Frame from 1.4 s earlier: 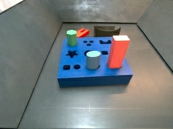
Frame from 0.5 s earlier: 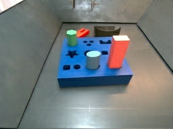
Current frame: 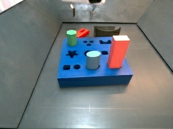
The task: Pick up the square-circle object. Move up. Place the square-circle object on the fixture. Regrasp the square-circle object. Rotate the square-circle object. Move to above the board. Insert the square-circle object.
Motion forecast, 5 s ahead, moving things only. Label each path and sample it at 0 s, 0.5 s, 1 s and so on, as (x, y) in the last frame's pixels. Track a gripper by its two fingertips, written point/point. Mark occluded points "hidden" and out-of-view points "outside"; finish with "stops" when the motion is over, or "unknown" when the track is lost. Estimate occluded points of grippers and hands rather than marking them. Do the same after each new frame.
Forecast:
red two-pronged square-circle object: (81, 33) (81, 33) (81, 33) (81, 33) (81, 33) (81, 33) (79, 33) (79, 33) (79, 32) (78, 29) (77, 20)
gripper: (91, 20)/(75, 18) (89, 29)/(74, 27) (88, 35)/(74, 33) (86, 38)/(73, 35) (85, 38)/(72, 35) (84, 39)/(71, 35) (79, 38)/(74, 37) (80, 38)/(74, 36) (79, 39)/(73, 37) (79, 34)/(73, 32) (79, 26)/(72, 24)

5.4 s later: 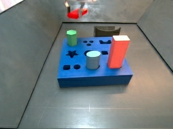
red two-pronged square-circle object: (77, 13) (75, 1) hidden hidden hidden (104, 1) (108, 2) (108, 11) (108, 20) (107, 27) (108, 29)
gripper: (79, 17)/(72, 16) (78, 4)/(71, 3) outside outside outside (107, 3)/(98, 3) (113, 3)/(105, 4) (114, 5)/(106, 6) (112, 20)/(105, 20) (112, 29)/(105, 29) (117, 29)/(100, 29)

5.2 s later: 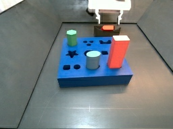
gripper: (118, 26)/(101, 26) (121, 13)/(103, 13) (125, 2)/(104, 0) (124, 1)/outside (123, 1)/outside (122, 0)/outside outside outside outside (116, 12)/(99, 12) (115, 23)/(98, 23)

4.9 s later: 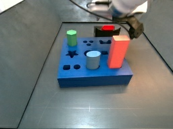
red two-pronged square-circle object: (108, 29) (105, 25) (102, 20) (96, 10) (87, 0) hidden (81, 0) (81, 0) (78, 0) (76, 0) (75, 0)
gripper: (115, 21)/(98, 21) (114, 29)/(99, 29) (107, 23)/(100, 23) (100, 11)/(92, 11) outside outside outside outside outside outside outside

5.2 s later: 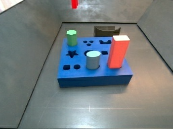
red two-pronged square-circle object: (75, 0) (75, 0) (75, 0) (75, 0) (76, 0) (76, 3) (76, 13) (76, 23) (77, 28) stops
gripper: outside outside outside outside outside outside (73, 11)/(81, 11) (73, 23)/(81, 23) (74, 28)/(81, 28) (70, 27)/(86, 27) (68, 15)/(86, 15)

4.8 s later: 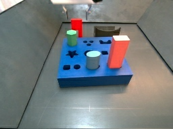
gripper: (69, 20)/(86, 20) (68, 14)/(86, 13) (68, 15)/(85, 12) (70, 16)/(83, 12) (73, 17)/(80, 11) (76, 17)/(77, 11) (79, 17)/(75, 11) (82, 16)/(72, 12) (84, 16)/(70, 12) (85, 15)/(68, 13) (85, 15)/(68, 14)

